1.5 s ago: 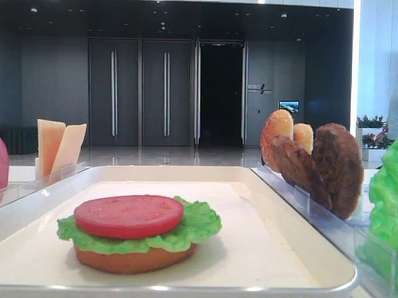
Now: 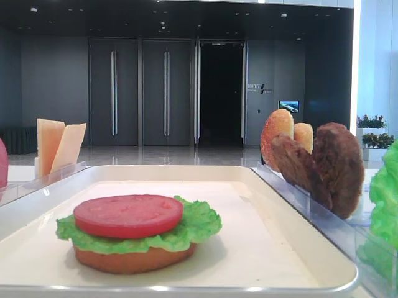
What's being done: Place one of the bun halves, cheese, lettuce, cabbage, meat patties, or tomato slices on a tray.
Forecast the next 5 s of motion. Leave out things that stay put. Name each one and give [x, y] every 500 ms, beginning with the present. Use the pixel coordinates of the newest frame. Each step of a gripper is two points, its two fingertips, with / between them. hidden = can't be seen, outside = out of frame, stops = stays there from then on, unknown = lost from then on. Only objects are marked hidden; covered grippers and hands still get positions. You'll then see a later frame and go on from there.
black robot gripper: outside outside outside outside [302, 12]/[367, 42] [288, 27]/[359, 43] [260, 65]/[332, 73] [242, 97]/[310, 104] [238, 126]/[303, 129] [245, 150]/[307, 149] [257, 161]/[314, 154]

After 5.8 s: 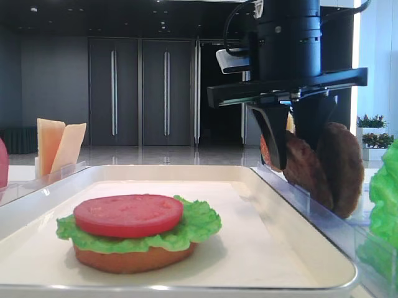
brown meat patty: [306, 171] [300, 137] [284, 66] [234, 28] [170, 53] [133, 99] [111, 154] [107, 169] [105, 182] [119, 204] [118, 204]
black robot gripper: [280, 169]/[307, 157] [283, 131]/[307, 122] [273, 53]/[295, 51] [225, 9]/[249, 17] [166, 32]/[193, 47] [134, 75]/[165, 89] [113, 128]/[151, 138] [108, 140]/[147, 153] [102, 149]/[148, 167] [127, 110]/[181, 150] [168, 51]/[221, 84]

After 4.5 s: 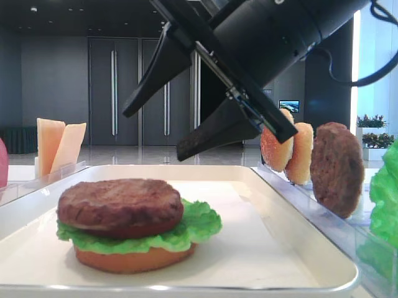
black robot gripper: [126, 113]/[180, 153] [168, 51]/[221, 84] outside outside outside outside outside outside outside outside outside

